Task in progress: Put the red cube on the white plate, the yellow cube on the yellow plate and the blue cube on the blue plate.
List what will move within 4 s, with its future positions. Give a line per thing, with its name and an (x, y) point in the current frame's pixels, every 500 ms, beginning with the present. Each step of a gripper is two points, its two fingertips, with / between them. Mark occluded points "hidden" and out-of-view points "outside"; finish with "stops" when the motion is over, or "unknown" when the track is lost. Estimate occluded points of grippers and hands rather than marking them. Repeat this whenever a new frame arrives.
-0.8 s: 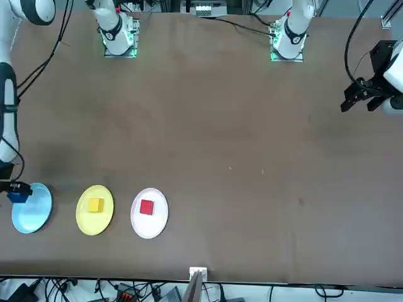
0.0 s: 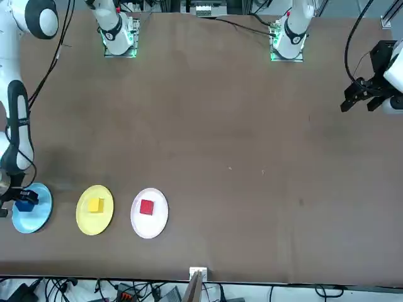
left gripper: (37, 203)/(15, 199) (43, 203)/(21, 200) (44, 203)/(18, 199) (40, 203)/(15, 199) (29, 193)/(5, 190) (31, 168)/(6, 166) (48, 144)/(25, 143) (59, 130)/(36, 129) (69, 118)/(43, 118)

